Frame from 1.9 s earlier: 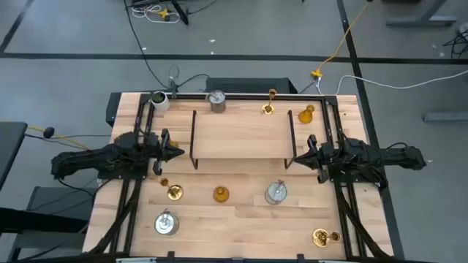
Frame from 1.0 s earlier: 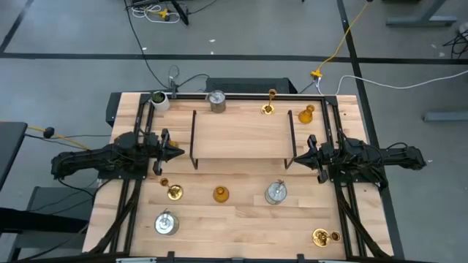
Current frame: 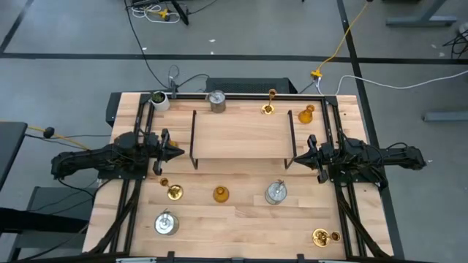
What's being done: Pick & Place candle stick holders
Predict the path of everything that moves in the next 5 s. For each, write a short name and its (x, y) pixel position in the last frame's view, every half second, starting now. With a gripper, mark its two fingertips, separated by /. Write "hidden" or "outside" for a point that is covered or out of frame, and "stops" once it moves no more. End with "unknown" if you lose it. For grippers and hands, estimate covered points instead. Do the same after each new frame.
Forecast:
robot's right gripper: (294, 161)/(294, 160) (294, 161)/(294, 160) (294, 161)/(294, 160) (294, 161)/(294, 160) (294, 161)/(294, 160) (294, 161)/(294, 160) (296, 159)/(296, 158) (305, 157)/(304, 156) (314, 147)/(314, 147) (321, 137)/(321, 137) (325, 126)/(325, 126)

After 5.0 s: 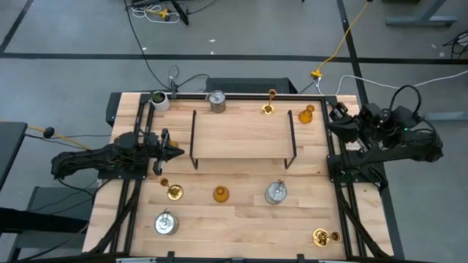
robot's right gripper: (325, 126)/(325, 126) (321, 119)/(321, 119) (318, 119)/(318, 119) (313, 120)/(313, 120) (292, 139)/(292, 139) (281, 146)/(281, 146) (268, 153)/(267, 151) (265, 161)/(263, 157) (267, 176)/(263, 165) (273, 186)/(267, 169) (280, 198)/(272, 179)

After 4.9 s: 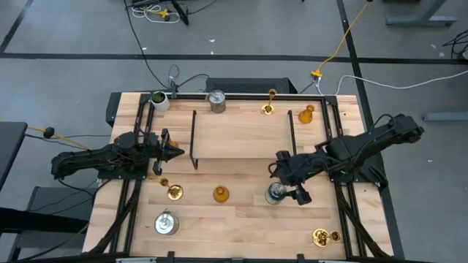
robot's right gripper: (279, 196)/(271, 178) (281, 202)/(273, 184) (282, 207)/(273, 190) (282, 209)/(273, 192) (286, 207)/(277, 191) (289, 211)/(279, 196) (285, 207)/(278, 195) (286, 208)/(280, 198) (283, 206)/(278, 198) (282, 204)/(279, 198) (281, 203)/(279, 199)

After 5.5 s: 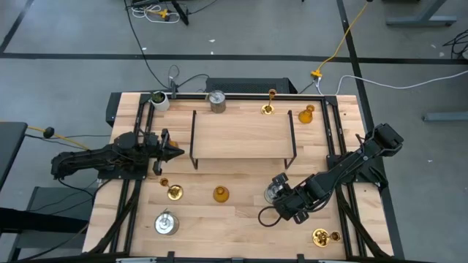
silver-lidded glass jar: (274, 194) (274, 194) (274, 194) (274, 197) (274, 199) (275, 202) stops
robot's right gripper: (281, 202)/(279, 199) (281, 201)/(280, 200) (281, 202)/(281, 202) (282, 202)/(282, 202) (281, 201)/(281, 201) (279, 201)/(279, 201) (280, 202)/(280, 200) (283, 208)/(278, 194) (280, 208)/(277, 191) (278, 210)/(278, 188) (281, 210)/(282, 189)

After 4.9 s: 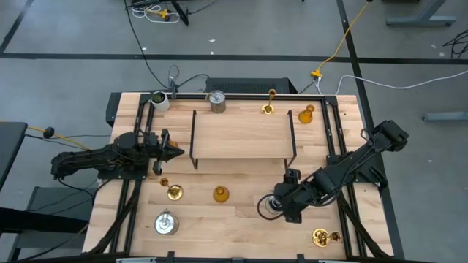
silver-lidded glass jar: (276, 203) (276, 203) (276, 203) (276, 204) (276, 204) (276, 205) (275, 204) (272, 201) (269, 198) (266, 190) (262, 176)
robot's right gripper: (280, 210)/(281, 188) (283, 212)/(282, 191) (282, 215)/(280, 193) (283, 213)/(280, 193) (278, 214)/(276, 193) (276, 215)/(274, 194) (276, 214)/(274, 195) (277, 214)/(274, 195) (270, 211)/(267, 191) (266, 199)/(265, 179) (261, 185)/(262, 165)

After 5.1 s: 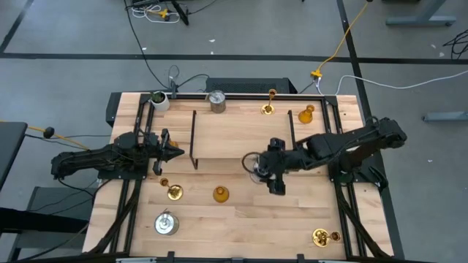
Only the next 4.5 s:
silver-lidded glass jar: (261, 172) (259, 149) (255, 134) (250, 128) (247, 126) (245, 123) (243, 121) (245, 120) (247, 119) (249, 118)
robot's right gripper: (260, 180)/(261, 159) (256, 154)/(260, 136) (252, 139)/(258, 122) (246, 132)/(252, 116) (241, 129)/(249, 113) (239, 127)/(247, 111) (238, 125)/(246, 109) (239, 126)/(247, 111) (242, 127)/(250, 112) (243, 122)/(252, 108)

